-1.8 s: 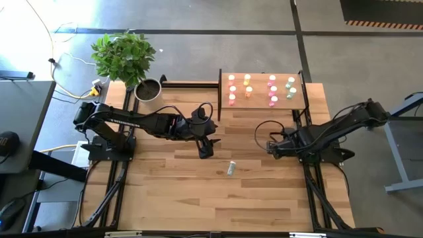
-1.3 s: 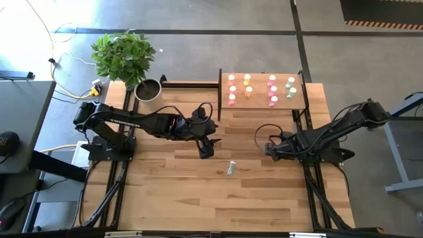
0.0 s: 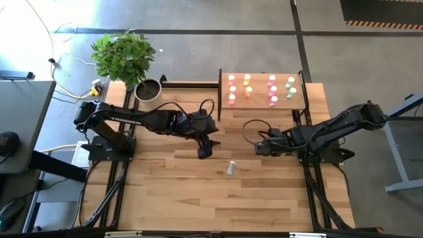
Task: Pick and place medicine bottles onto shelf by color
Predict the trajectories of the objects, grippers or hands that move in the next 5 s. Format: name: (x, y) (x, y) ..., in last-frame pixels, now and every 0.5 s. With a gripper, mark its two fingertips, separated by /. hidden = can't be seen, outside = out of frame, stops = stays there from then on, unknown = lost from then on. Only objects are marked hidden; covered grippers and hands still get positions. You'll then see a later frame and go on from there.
yellow medicine bottle: hidden hidden (239, 127) (239, 119) (242, 113) (238, 112) (236, 112) (236, 112) (236, 113) (236, 118) (237, 122)
robot's left gripper: (218, 131)/(220, 142) (219, 137)/(220, 149) (229, 134)/(229, 145) (239, 117)/(239, 128) (240, 109)/(239, 120) (240, 109)/(239, 120) (240, 111)/(240, 117) (240, 112)/(240, 117) (240, 112)/(240, 117) (236, 118)/(236, 123) (238, 123)/(238, 128)
robot's right gripper: (262, 152)/(265, 152) (245, 141)/(248, 140) (238, 134)/(239, 131) (239, 125)/(240, 121) (242, 121)/(243, 116) (235, 120)/(236, 116) (234, 120)/(236, 116) (235, 120)/(236, 116) (238, 124)/(241, 116) (250, 124)/(252, 114) (241, 125)/(243, 115)

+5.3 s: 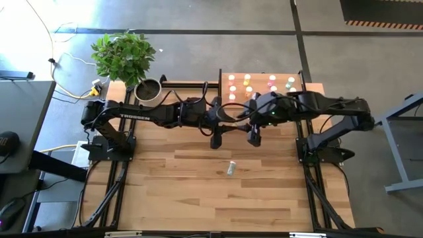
yellow medicine bottle: (237, 123) (237, 123) (237, 122) (237, 122) (244, 116) (255, 105) (253, 101) (251, 103) stops
robot's left gripper: (238, 123)/(238, 128) (238, 123)/(238, 128) (238, 123)/(238, 127) (238, 122)/(238, 127) (237, 115)/(238, 126) stops
robot's right gripper: (237, 127)/(238, 118) (236, 126)/(237, 120) (236, 125)/(237, 120) (236, 125)/(237, 121) (241, 123)/(242, 118) (258, 95)/(260, 91) (254, 97)/(257, 94) (251, 100)/(252, 97) stops

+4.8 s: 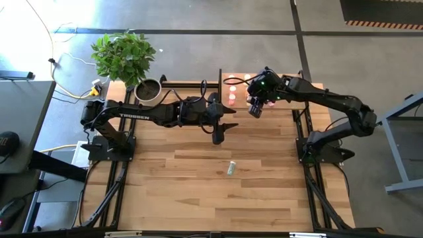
robot's left gripper: (236, 113)/(238, 124) (236, 113)/(238, 124) (236, 113)/(238, 124) (235, 114)/(237, 125) (228, 123)/(233, 131) (222, 143)/(227, 151) (223, 162)/(228, 170) (226, 166)/(232, 174) (229, 165)/(234, 173) (226, 164)/(229, 173) (227, 165)/(228, 169)
robot's right gripper: (248, 101)/(250, 97) (247, 101)/(249, 97) (247, 101)/(249, 96) (247, 98)/(249, 93) (248, 89)/(251, 84) (252, 87)/(256, 83) (250, 98)/(254, 95) stops

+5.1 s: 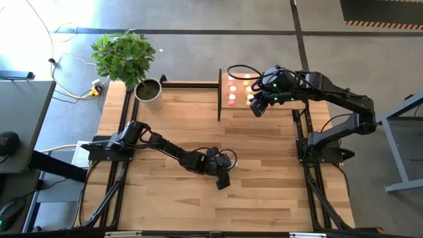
pale green medicine bottle: (231, 167) (236, 165) (248, 148) (258, 131) (258, 119) (258, 118) (258, 115) (258, 115) (258, 115) (258, 115) (265, 112)
robot's left gripper: (227, 166)/(228, 169) (232, 165)/(234, 169) (247, 157)/(248, 160) (256, 133)/(256, 136) (257, 120)/(257, 124) (257, 121)/(258, 125) (258, 119)/(258, 122) (258, 119)/(258, 122) (258, 119)/(258, 122) (258, 119)/(258, 122) (257, 114)/(257, 121)
robot's right gripper: (251, 101)/(255, 97) (260, 98)/(264, 94) (275, 106)/(279, 101) (275, 114)/(279, 110) (267, 107)/(269, 103) (265, 108)/(267, 102) (260, 106)/(263, 101) (258, 113)/(261, 108) (256, 114)/(258, 111) (257, 114)/(258, 111) (262, 113)/(264, 111)

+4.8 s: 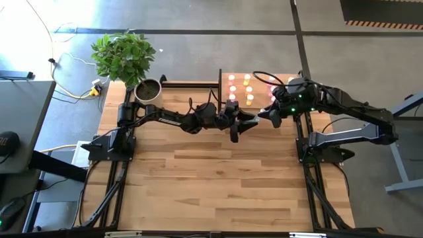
pale green medicine bottle: (259, 115) (275, 108) (299, 103) hidden hidden hidden hidden hidden hidden hidden hidden
robot's left gripper: (257, 118)/(258, 124) (256, 112)/(256, 119) (256, 111)/(256, 118) (250, 103)/(252, 112) (247, 97)/(249, 107) stops
robot's right gripper: (258, 115)/(260, 112) (273, 107)/(275, 105) (298, 98)/(303, 97) (296, 103)/(300, 102) (293, 101)/(298, 99) (289, 102)/(294, 101) stops

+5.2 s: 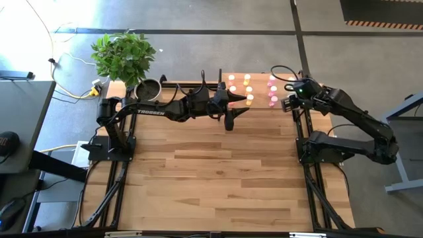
robot's left gripper: (246, 98)/(249, 108) (245, 98)/(247, 107) (232, 110)/(235, 120) (200, 124)/(201, 134) (177, 130)/(176, 139) (172, 134)/(172, 143) stops
robot's right gripper: (290, 99)/(296, 98) (293, 95)/(298, 93) (282, 89)/(286, 86) (274, 98)/(276, 94) (270, 94)/(271, 91) (283, 93)/(284, 88) (277, 112)/(277, 107) (267, 125)/(267, 121) (264, 130)/(264, 126) stops

